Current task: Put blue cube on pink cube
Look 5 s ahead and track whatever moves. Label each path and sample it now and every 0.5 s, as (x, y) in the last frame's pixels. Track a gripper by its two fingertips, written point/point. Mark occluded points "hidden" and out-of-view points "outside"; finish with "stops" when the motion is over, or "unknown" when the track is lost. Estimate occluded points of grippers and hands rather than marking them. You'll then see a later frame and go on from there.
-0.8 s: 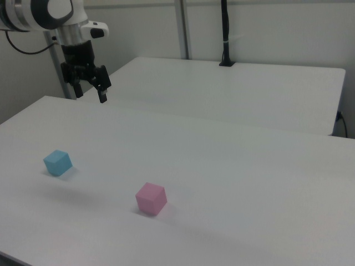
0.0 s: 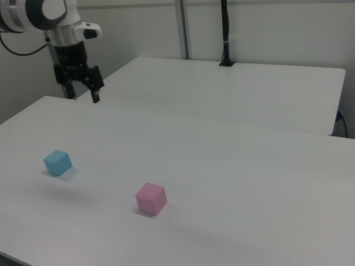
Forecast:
blue cube: (58, 163) (58, 163) (58, 163) (58, 163) (58, 163) (56, 159) (50, 139) (43, 119) (42, 102) (75, 104) (102, 113)
robot gripper: (73, 97)/(97, 101) (58, 110)/(80, 115) (44, 122)/(63, 128) (34, 135)/(51, 141) (42, 150)/(57, 156) (46, 157)/(61, 163) (39, 137)/(54, 143) (31, 117)/(47, 123) (29, 100)/(47, 106) (63, 103)/(81, 109) (89, 113)/(108, 119)

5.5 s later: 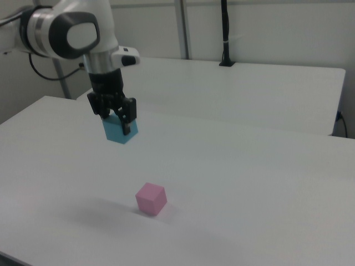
blue cube: (120, 127) (135, 152) (146, 172) (147, 178) (149, 182) stops
robot gripper: (108, 127)/(127, 133) (123, 152)/(141, 158) (134, 171)/(152, 178) (136, 177)/(154, 184) (136, 180)/(155, 187) (133, 176)/(155, 184) (130, 172)/(154, 181) (118, 144)/(144, 151) (103, 115)/(130, 119) (92, 104)/(118, 108) (84, 96)/(109, 100)

